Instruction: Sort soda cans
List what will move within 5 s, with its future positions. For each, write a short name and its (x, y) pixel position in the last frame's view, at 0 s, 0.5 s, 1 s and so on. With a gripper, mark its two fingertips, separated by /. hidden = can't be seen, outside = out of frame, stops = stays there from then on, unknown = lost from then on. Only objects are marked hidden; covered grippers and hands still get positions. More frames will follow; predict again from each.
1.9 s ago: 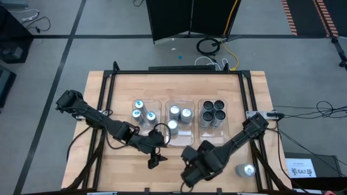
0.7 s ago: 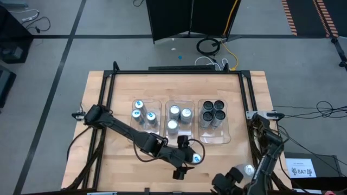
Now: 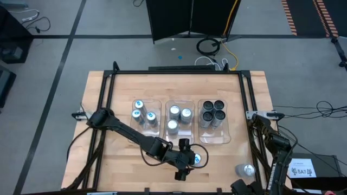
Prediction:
slim silver can with blue tab: (195, 159) (195, 159) (195, 159) (195, 159) (195, 159) (195, 159) (195, 159) (195, 159) (195, 159) (189, 152) (155, 127)
robot's left gripper: (195, 154)/(194, 168) (196, 154)/(196, 167) (198, 155)/(197, 169) (201, 149)/(202, 166) (200, 149)/(201, 166) (196, 149)/(197, 165) (196, 150)/(196, 166) (199, 153)/(198, 169) (199, 155)/(198, 165) (194, 147)/(193, 159) (159, 120)/(161, 130)
robot's right gripper: outside/(238, 191) outside/(238, 190) outside/(237, 190) (225, 194)/(234, 188) (224, 194)/(233, 187) (224, 194)/(233, 187) (224, 194)/(233, 187) (223, 194)/(233, 187) (223, 194)/(233, 187) (223, 193)/(232, 187) (221, 192)/(230, 185)

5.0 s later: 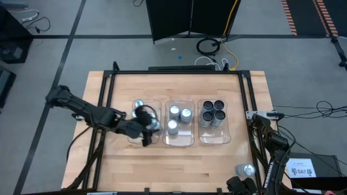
slim silver can with blue tab: (155, 127) (147, 123) (150, 125) (151, 123) (151, 122) (151, 120) stops
slim silver can with blue tab: (152, 119) (152, 118) (153, 115) (154, 113) stops
robot's left gripper: (159, 120)/(161, 130) (149, 118)/(153, 125) (150, 119)/(155, 126) (151, 115)/(156, 122) (151, 113)/(156, 120) (150, 111)/(157, 119) (153, 112)/(160, 122) (154, 106)/(160, 118) (149, 106)/(152, 120) (150, 126)/(148, 141) (150, 129)/(149, 144)
robot's right gripper: (221, 192)/(230, 185) (216, 188)/(225, 182) (214, 187)/(223, 180) (214, 187)/(223, 180) (214, 187)/(223, 180) (214, 187)/(223, 180) (214, 187)/(223, 180) (212, 192)/(221, 185) (223, 191)/(233, 186) (225, 189)/(234, 185) (216, 184)/(221, 177)

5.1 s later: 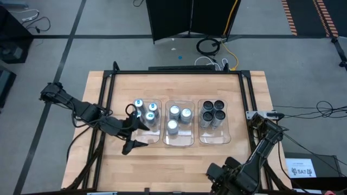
light blue and silver can: hidden (245, 170) (245, 170) (245, 170) (245, 170) (245, 170) (245, 171) (245, 175) (245, 176) (245, 175) (231, 165)
robot's right gripper: (216, 184)/(220, 176) (226, 193)/(231, 179) outside/(247, 188) outside/(257, 193) (256, 183)/(257, 165) (252, 176)/(252, 159) (249, 177)/(249, 161) (244, 184)/(248, 170) (246, 185)/(246, 169) (247, 183)/(247, 168) (246, 180)/(246, 168)

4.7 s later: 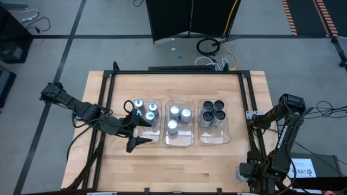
light blue and silver can: (246, 174) (221, 158) (195, 143) hidden hidden hidden hidden hidden hidden hidden hidden
robot's right gripper: (247, 181)/(247, 169) (241, 180)/(241, 167) (208, 154)/(209, 140) (186, 135)/(189, 124) (180, 136)/(184, 125) (180, 136)/(185, 126) (182, 132)/(186, 123) (184, 129)/(188, 120) (183, 129)/(188, 117) (187, 127)/(191, 115) (194, 120)/(200, 108)

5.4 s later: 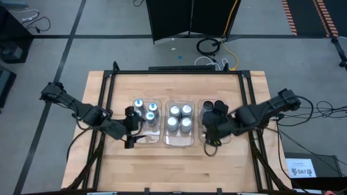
robot's left gripper: (146, 121)/(146, 136) (139, 116)/(137, 130) (126, 113)/(122, 127) (127, 114)/(124, 128) (133, 111)/(132, 124) (133, 104)/(133, 116) (136, 107)/(135, 118) stops
robot's right gripper: (203, 131)/(207, 117) (211, 137)/(212, 124) (217, 134)/(216, 122) (223, 129)/(221, 116) (224, 128)/(222, 115) (225, 129)/(222, 116) (225, 129)/(222, 116) (225, 129)/(222, 116) (225, 125)/(222, 112) (223, 119)/(222, 106) (219, 119)/(219, 107)

